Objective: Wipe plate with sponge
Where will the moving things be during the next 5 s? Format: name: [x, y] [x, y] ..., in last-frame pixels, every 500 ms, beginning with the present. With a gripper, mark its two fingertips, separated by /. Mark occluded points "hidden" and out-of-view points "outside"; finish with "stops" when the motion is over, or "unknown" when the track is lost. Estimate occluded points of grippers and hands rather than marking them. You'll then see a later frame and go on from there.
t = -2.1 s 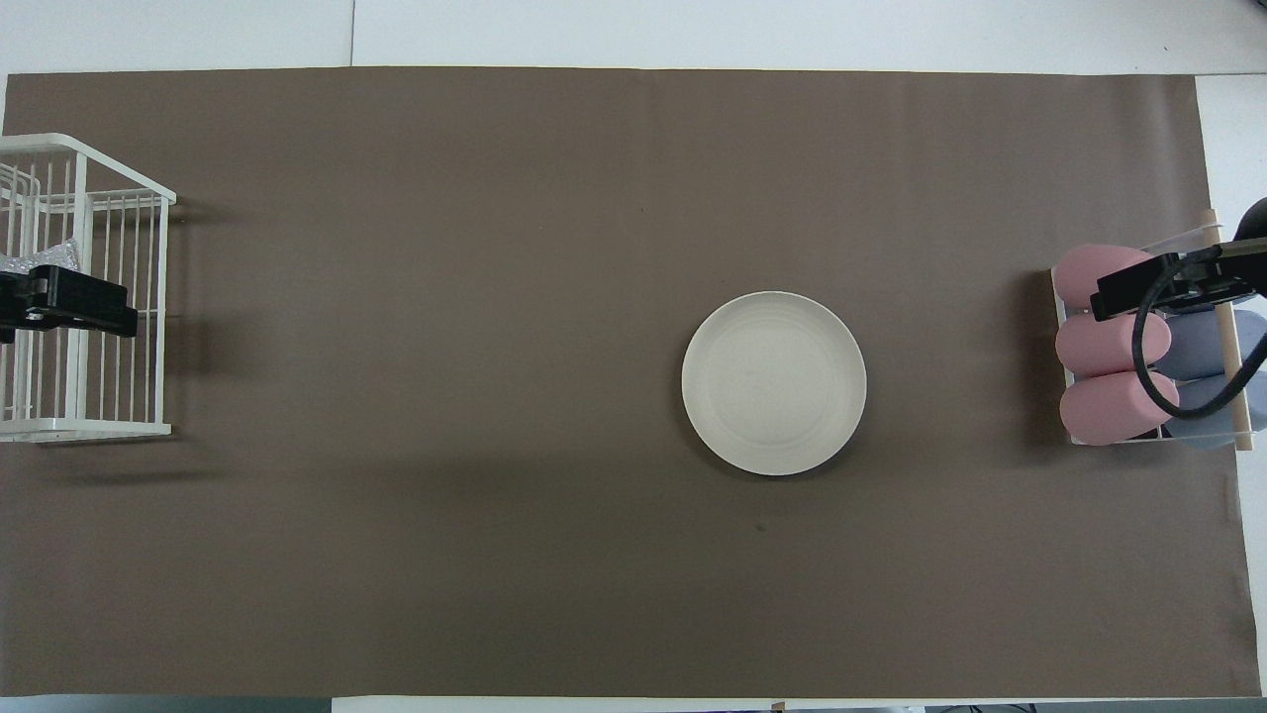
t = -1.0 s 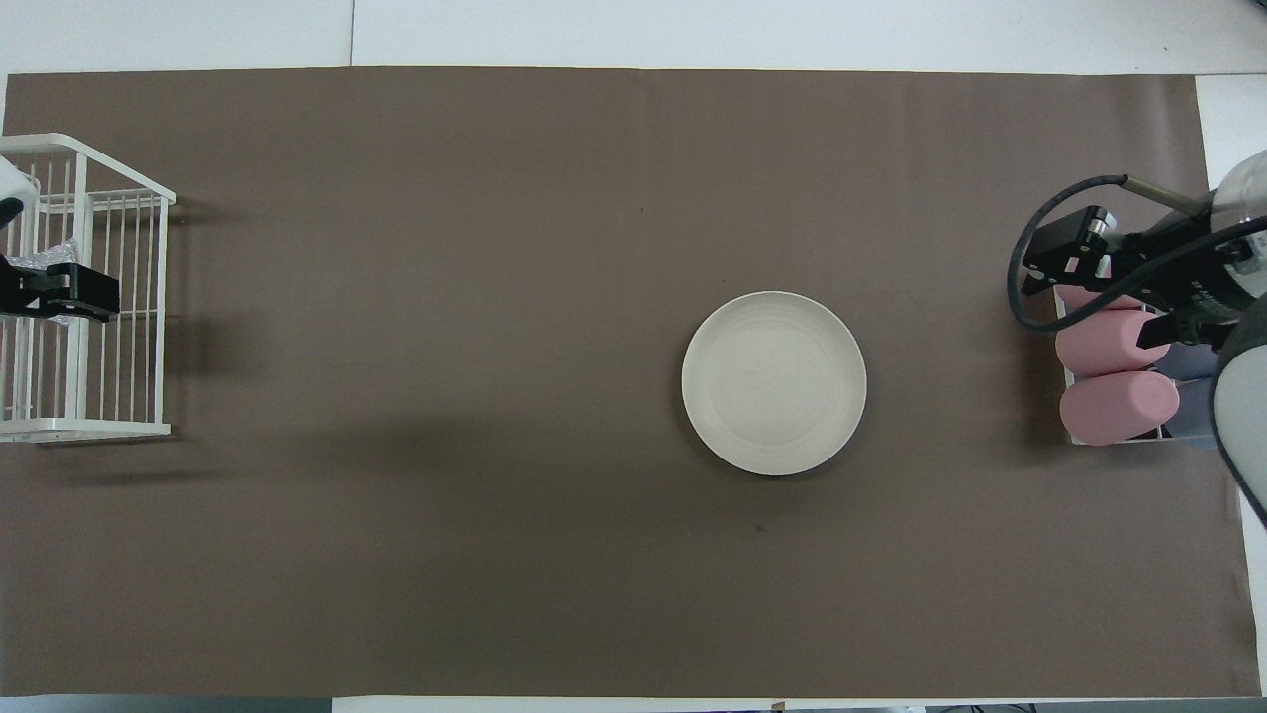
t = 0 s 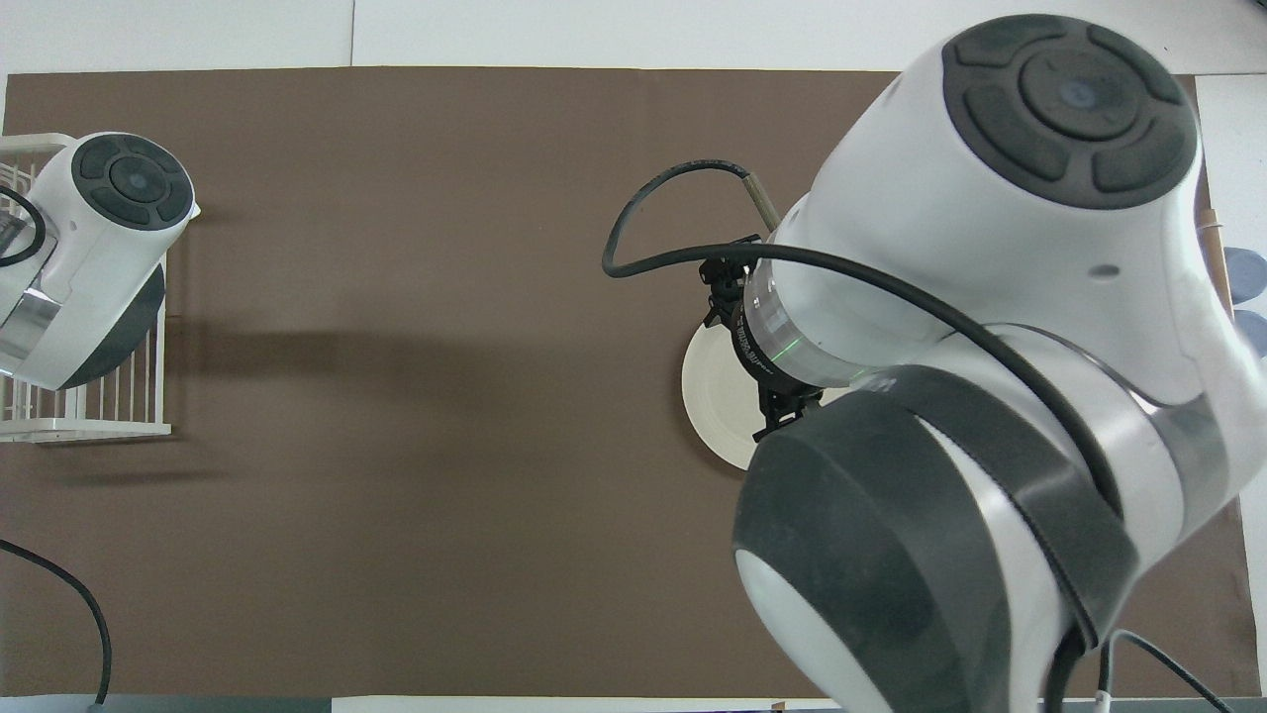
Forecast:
silver mesh sponge: hidden hidden hidden hidden [95, 309] [161, 302] [270, 298] [345, 322] [421, 345] [479, 363] [484, 364]
robot's left gripper: [93, 282]/outside [80, 282]/outside [72, 281]/[7, 275] [40, 275]/[36, 275] [36, 265]/[32, 265] [123, 259]/[121, 260] [245, 286]/[244, 288] [354, 330]/[355, 332] [406, 344]/[406, 346] [442, 347]/[443, 349] [445, 345]/[446, 346]
robot's right gripper: [767, 427]/[721, 324] [715, 398]/[686, 288] [626, 393]/[623, 292] [592, 357]/[592, 263] [552, 348]/[552, 259] [582, 395]/[570, 313] [582, 396]/[568, 312] [589, 391]/[575, 306] [591, 397]/[576, 297] [579, 396]/[571, 296] [542, 402]/[537, 303]

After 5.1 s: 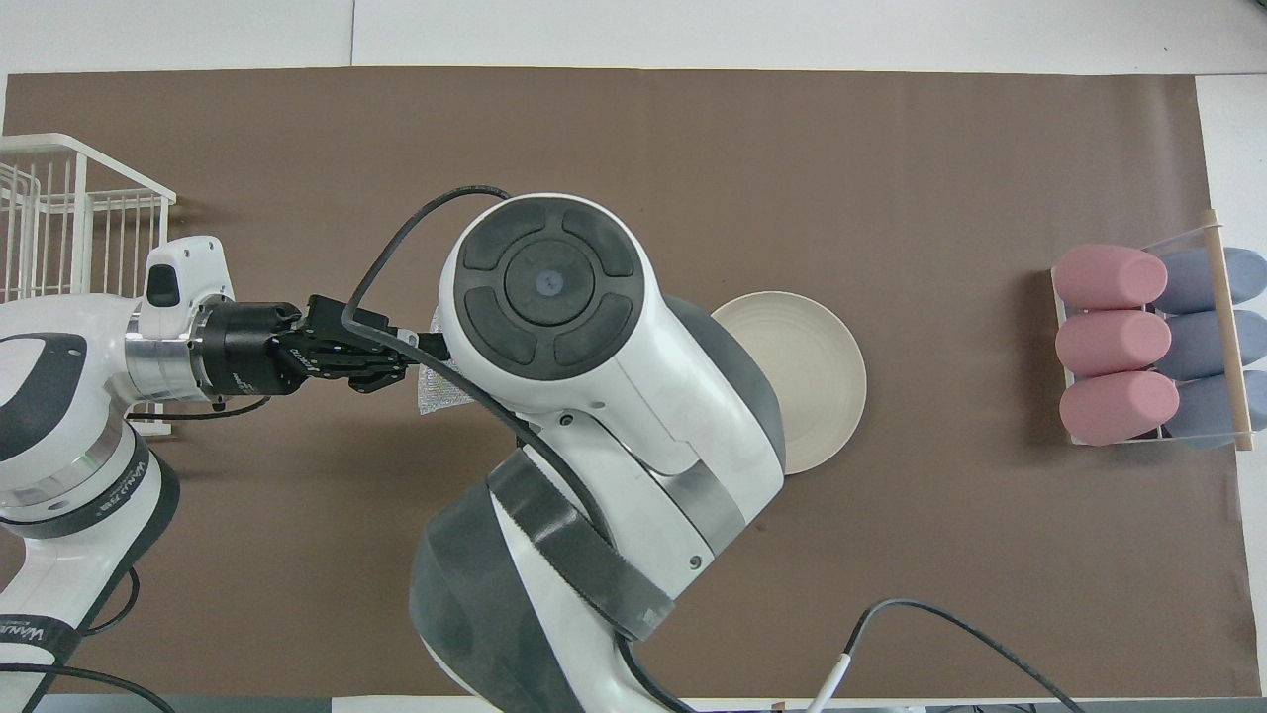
silver mesh sponge: [485, 364] hidden hidden hidden [609, 370] [699, 371] [725, 389] [786, 384] [763, 394] [746, 402] [789, 388]
robot's left gripper: [445, 345]/[446, 346] [445, 345]/[446, 346] [446, 346]/[447, 347] [444, 346]/[451, 360] [424, 365]/[421, 399] [402, 367]/[371, 390] [391, 365]/[356, 387] [391, 360]/[356, 388] [384, 346]/[350, 376] stops
robot's right gripper: [535, 412]/[530, 313] [520, 433]/[514, 343] [508, 386]/[507, 360] [515, 384]/[515, 373] [649, 357]/[647, 348] [714, 374]/[712, 366] [739, 396]/[736, 389] [798, 374]/[795, 367] [735, 405]/[732, 398] [760, 391]/[756, 384] [797, 375]/[793, 369]

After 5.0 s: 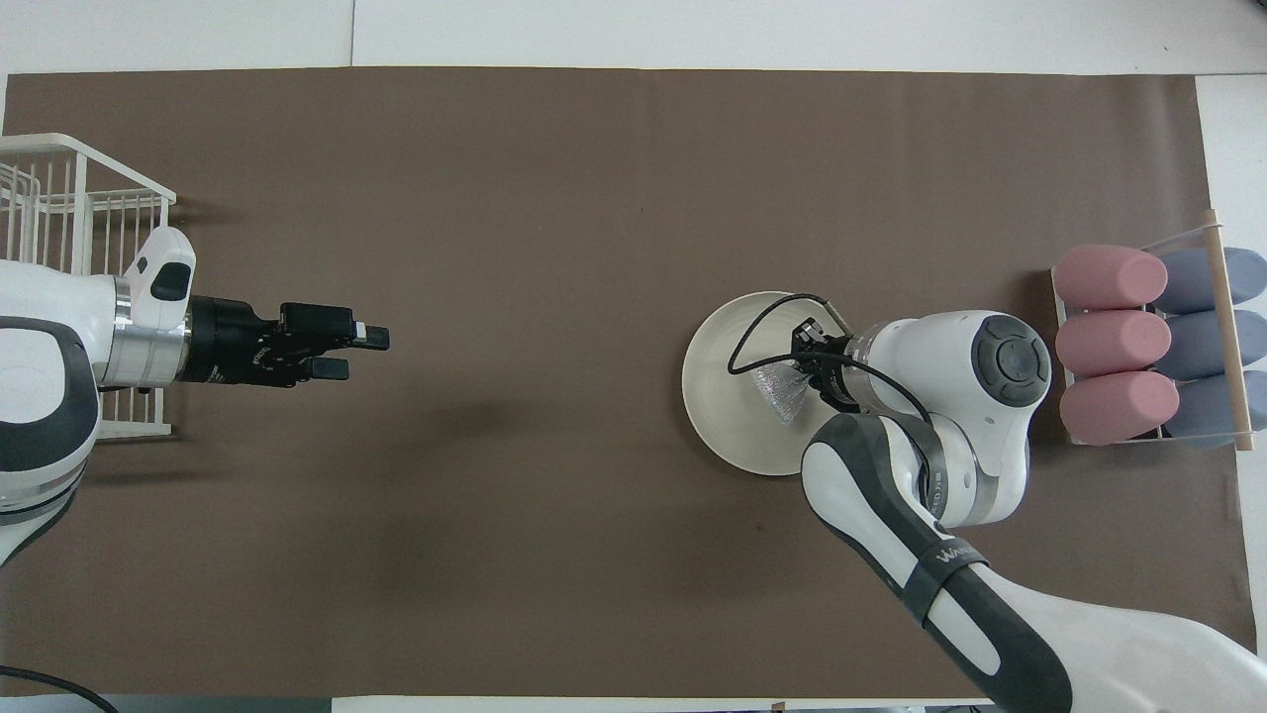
silver mesh sponge: [794, 386] [730, 407] [688, 405] [648, 366] [614, 361] [592, 374] [590, 374] [590, 376] [587, 375] [548, 352] [451, 338]
robot's left gripper: [382, 338]/[345, 367] [382, 338]/[345, 367] [380, 337]/[343, 366] [392, 327]/[364, 362] [425, 310]/[416, 353] [495, 322]/[480, 361] [546, 340]/[528, 367] [553, 360]/[552, 361] [550, 361]/[550, 362] [522, 339]/[522, 341] [427, 322]/[425, 324]
robot's right gripper: [800, 374]/[795, 368] [722, 414]/[719, 408] [705, 395]/[702, 388] [658, 366]/[656, 357] [620, 369]/[618, 359] [604, 378]/[602, 368] [605, 378]/[603, 368] [606, 377]/[604, 367] [614, 395]/[603, 345] [718, 378]/[652, 306] [902, 342]/[809, 302]

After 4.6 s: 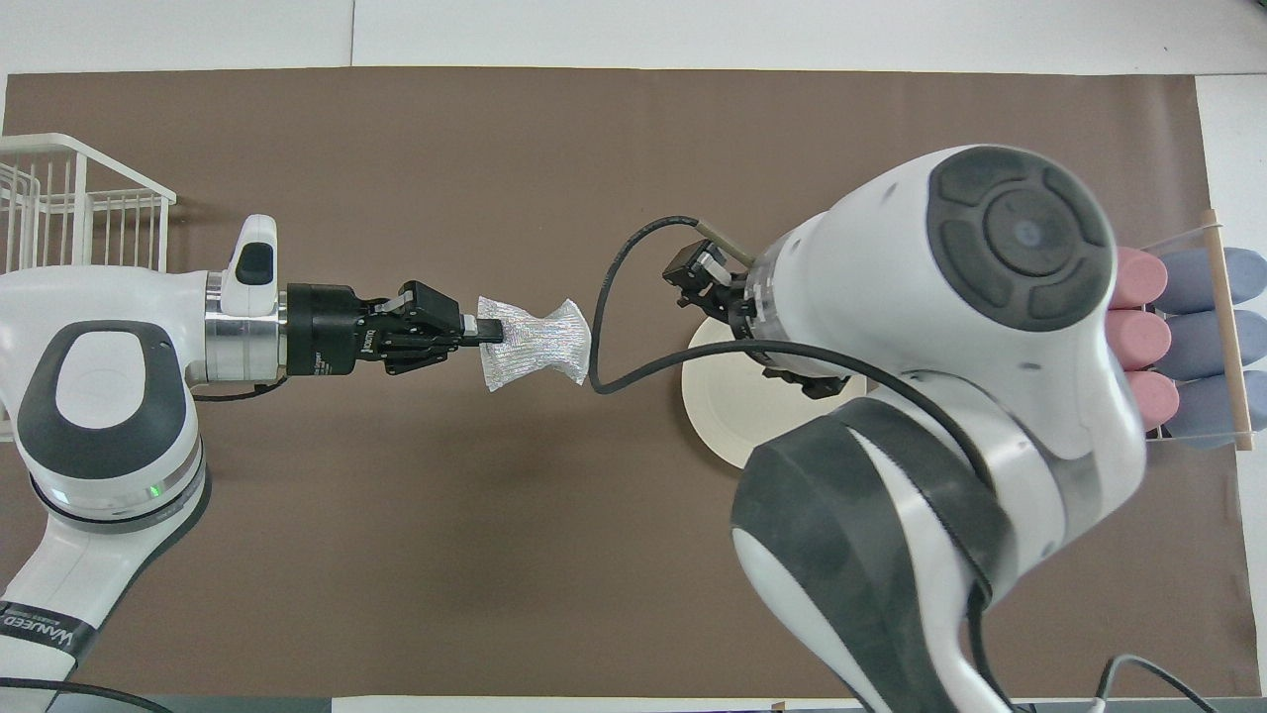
silver mesh sponge: [533, 343] [419, 337] [310, 349] hidden hidden hidden [32, 285] [34, 285] [37, 284] hidden hidden
robot's left gripper: [495, 327]/[494, 329] [390, 324]/[389, 325] [285, 335]/[283, 335] [213, 336]/[210, 336] [84, 333]/[80, 333] [25, 300]/[21, 299] [38, 265]/[34, 264] [53, 268]/[50, 268] [69, 269]/[54, 267] [116, 269]/[15, 263] [111, 265]/outside
robot's right gripper: [772, 361]/[694, 298] [952, 336]/[857, 304] [1053, 330]/[955, 327] [1084, 335]/[981, 337] [1109, 330]/[1007, 334] [1167, 327]/[1064, 326] [1180, 319]/[1074, 320] stops

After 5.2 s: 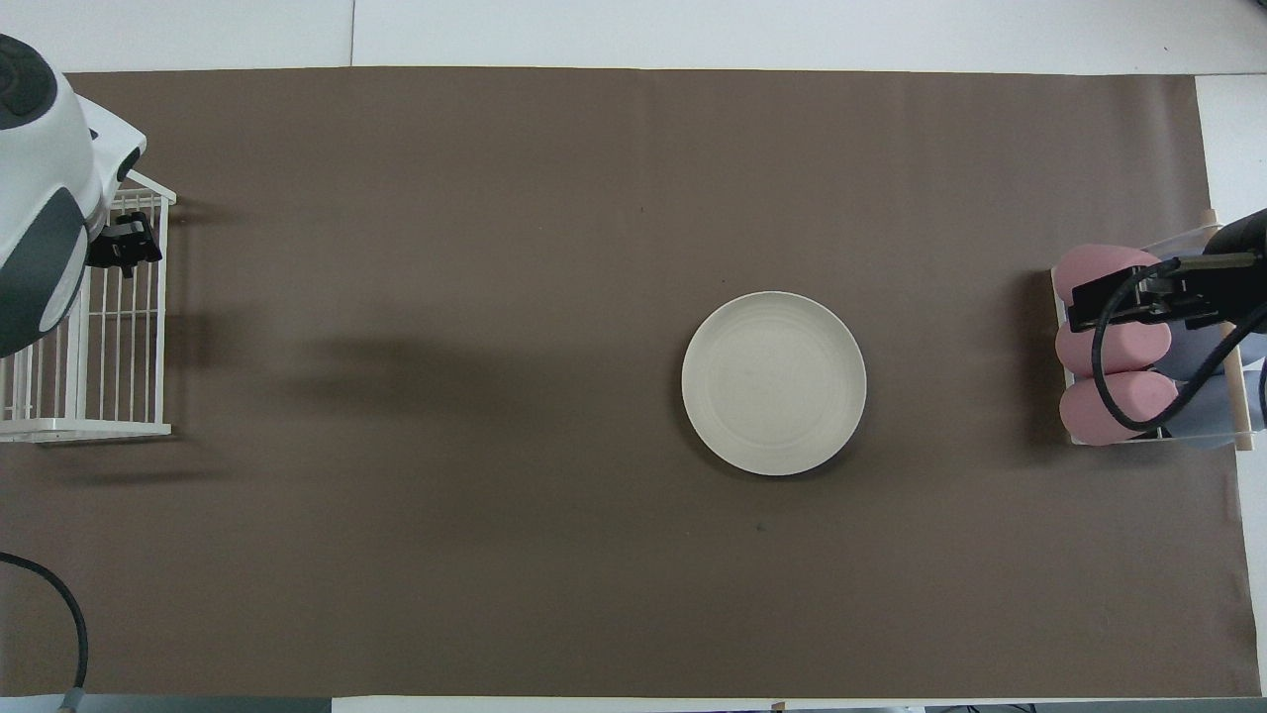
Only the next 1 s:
robot's left gripper: [116, 269]/[0, 288] [94, 301]/outside [133, 332]/[25, 350]

